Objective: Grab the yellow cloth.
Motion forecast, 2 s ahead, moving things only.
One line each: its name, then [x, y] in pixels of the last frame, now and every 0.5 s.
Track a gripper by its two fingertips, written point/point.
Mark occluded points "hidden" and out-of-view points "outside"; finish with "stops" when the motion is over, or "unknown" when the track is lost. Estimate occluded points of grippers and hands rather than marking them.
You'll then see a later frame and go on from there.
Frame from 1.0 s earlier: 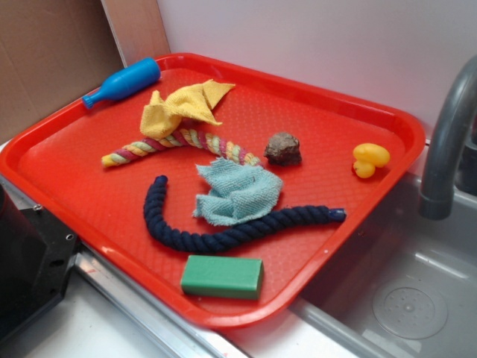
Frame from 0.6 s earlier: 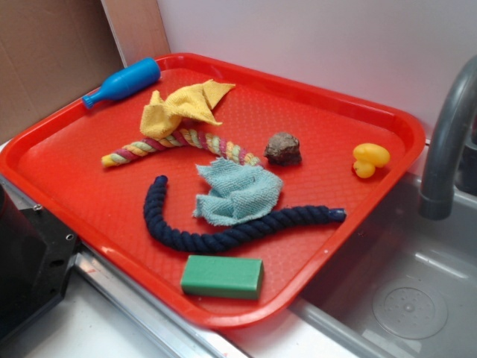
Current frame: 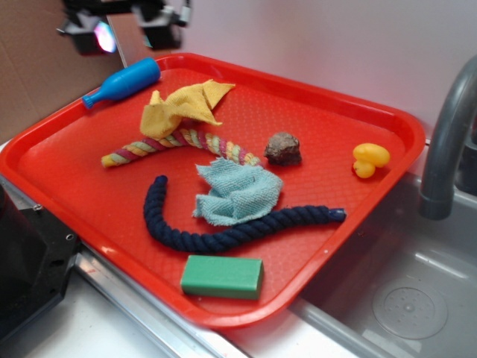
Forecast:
yellow cloth: [183, 107] [184, 111] [185, 113] [170, 101] [135, 52]
robot's right gripper: [117, 58]/[172, 54] [166, 101]/[216, 97] [188, 119]/[219, 118] [191, 120]/[204, 120] [153, 55]/[168, 58]

